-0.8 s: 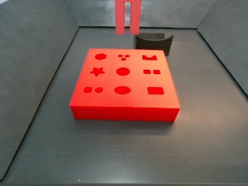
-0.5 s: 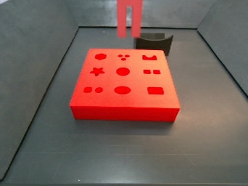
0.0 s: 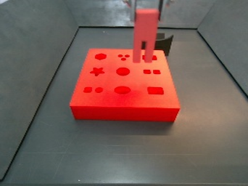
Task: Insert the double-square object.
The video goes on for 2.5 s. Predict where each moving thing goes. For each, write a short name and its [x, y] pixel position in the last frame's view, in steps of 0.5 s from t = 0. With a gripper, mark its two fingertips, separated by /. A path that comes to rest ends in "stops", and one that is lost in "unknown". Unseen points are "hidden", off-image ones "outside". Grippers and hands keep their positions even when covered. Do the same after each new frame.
red double-square peg: [145, 34] [157, 42] [159, 47] [160, 52] [158, 59] [157, 65]
robot gripper: [133, 21]/[161, 22] [146, 30]/[170, 31] [149, 36]/[173, 36] [152, 42]/[174, 42] [150, 50]/[172, 51] [148, 58]/[169, 59]

